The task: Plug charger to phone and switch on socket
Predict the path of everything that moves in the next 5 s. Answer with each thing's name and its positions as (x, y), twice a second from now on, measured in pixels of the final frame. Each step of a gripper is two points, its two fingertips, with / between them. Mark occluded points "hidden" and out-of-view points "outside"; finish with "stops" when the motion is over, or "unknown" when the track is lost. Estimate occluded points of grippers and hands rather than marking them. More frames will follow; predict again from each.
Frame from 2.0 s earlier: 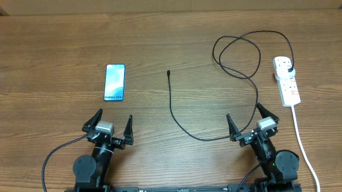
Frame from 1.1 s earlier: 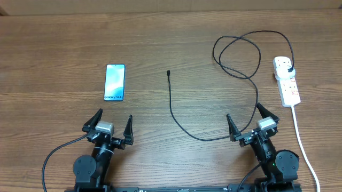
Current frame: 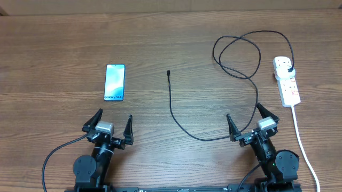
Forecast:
robot's left gripper: (102, 110)/(130, 116) (102, 110)/(130, 116) (102, 110)/(130, 116) (102, 110)/(130, 115) (102, 110)/(130, 115) (101, 108)/(129, 114) (101, 91)/(130, 98) (103, 73)/(131, 78) (106, 61)/(132, 62) (107, 72)/(131, 72) (105, 82)/(128, 83)

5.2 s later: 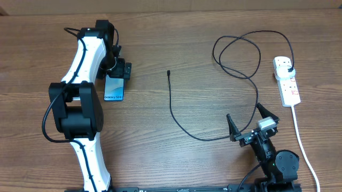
Galaxy smartphone with blue screen: (115, 83) (115, 83) (115, 83) (116, 83) (118, 82) (121, 82) (127, 84) (127, 84) (127, 85) (126, 83) (131, 79)
robot's left gripper: (104, 79)/(127, 80) (106, 83)/(129, 83) (104, 81)/(127, 81) (105, 84)/(127, 84) (106, 83)/(127, 83) (114, 83)/(134, 83) (119, 84)/(138, 84) (119, 84)/(137, 84) (119, 85)/(136, 85) (118, 83)/(136, 82) (124, 78)/(141, 73)

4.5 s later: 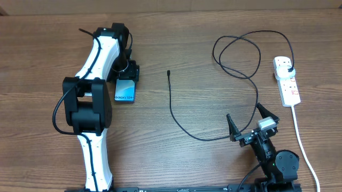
Galaxy smartphone with blue screen: (126, 83) (131, 79) (137, 75) (143, 72) (144, 72) (144, 73) (148, 73) (152, 71) (148, 69) (142, 67) (142, 67)
robot's left gripper: (118, 83)/(136, 82) (124, 78)/(141, 73) (133, 78)/(147, 67) (141, 78)/(152, 64) (142, 79)/(152, 64) (143, 82)/(153, 67) (147, 81)/(155, 65) (151, 79)/(158, 61) (146, 77)/(151, 59) (141, 76)/(146, 57) (142, 75)/(146, 57)
robot's right gripper: (229, 115)/(257, 104) (229, 115)/(257, 104) (229, 115)/(257, 104) (229, 115)/(257, 104) (229, 115)/(257, 104) (229, 115)/(257, 104) (229, 115)/(257, 104) (229, 115)/(257, 104) (230, 114)/(256, 105) (225, 116)/(249, 107) (225, 102)/(248, 97)

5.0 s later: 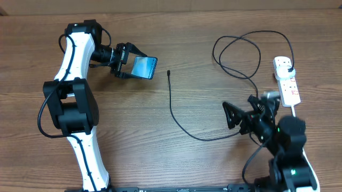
Galaxy smartphone with blue screen: (142, 67) (143, 66) (145, 65) (150, 67) (152, 72) (147, 77) (147, 81) (149, 82) (154, 83) (158, 85) (158, 85)
robot's left gripper: (142, 75)/(146, 57) (144, 73)/(147, 54) (144, 73)/(147, 54) (150, 76)/(155, 57) (151, 80)/(157, 62) (143, 86)/(151, 70) (142, 89)/(151, 74) (145, 89)/(153, 75) (155, 92)/(164, 77) (157, 93)/(166, 78) (157, 93)/(166, 78)
robot's right gripper: (225, 102)/(248, 97) (212, 101)/(231, 99) (209, 98)/(224, 101) (208, 95)/(221, 102) (203, 81)/(218, 90) (180, 81)/(195, 87) (170, 79)/(182, 88) (164, 79)/(174, 89) (164, 83)/(171, 90) (165, 85)/(170, 90) (165, 87)/(168, 90)

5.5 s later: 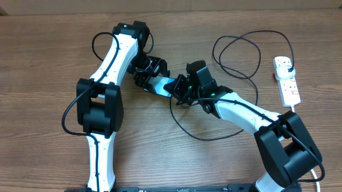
Galaxy smartphone with blue screen: (159, 85) (162, 82) (173, 76) (188, 62) (198, 42) (199, 33) (197, 31) (195, 31) (195, 31) (193, 30) (156, 26)
robot's left gripper: (157, 92)/(166, 78) (156, 94)/(169, 74) (156, 83)/(171, 63) (168, 61)/(176, 40) (173, 52)/(177, 32) (181, 35)/(184, 18) (191, 24)/(193, 14) (192, 21)/(193, 15) (193, 18)/(193, 17) (193, 18)/(193, 17) (158, 13)/(158, 13)
robot's right gripper: (167, 88)/(167, 88) (169, 84)/(169, 84) (179, 79)/(179, 79) (193, 66)/(193, 66) (208, 43)/(208, 43) (201, 40)/(201, 40) (201, 36)/(201, 36) (196, 39)/(196, 39) (197, 37)/(197, 38) (197, 30)/(197, 44) (193, 52)/(203, 73)

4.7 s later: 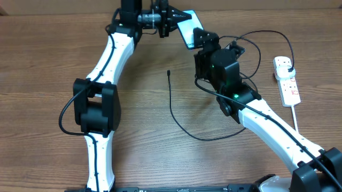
Galaxy smartphone with blue screen: (191, 29) (133, 25) (124, 26) (131, 26) (136, 27) (136, 27) (138, 28) (139, 26) (139, 21) (143, 21) (151, 44)
robot's left gripper: (188, 16)/(188, 16) (133, 12)/(133, 11) (122, 12)/(122, 12) (129, 13)/(129, 12) (135, 13)/(135, 13) (135, 13)/(135, 13) (137, 13)/(137, 13) (138, 12)/(138, 12) (137, 5)/(136, 4) (141, 5)/(141, 5) (151, 31)/(151, 31)
robot's right gripper: (197, 33)/(198, 56) (196, 71)/(211, 90) (184, 89)/(205, 93) (169, 68)/(180, 70) (165, 74)/(172, 76) (164, 78)/(170, 80) (166, 78)/(167, 78) (176, 73)/(176, 73) (186, 60)/(186, 60) (199, 73)/(199, 73) (204, 87)/(204, 87)

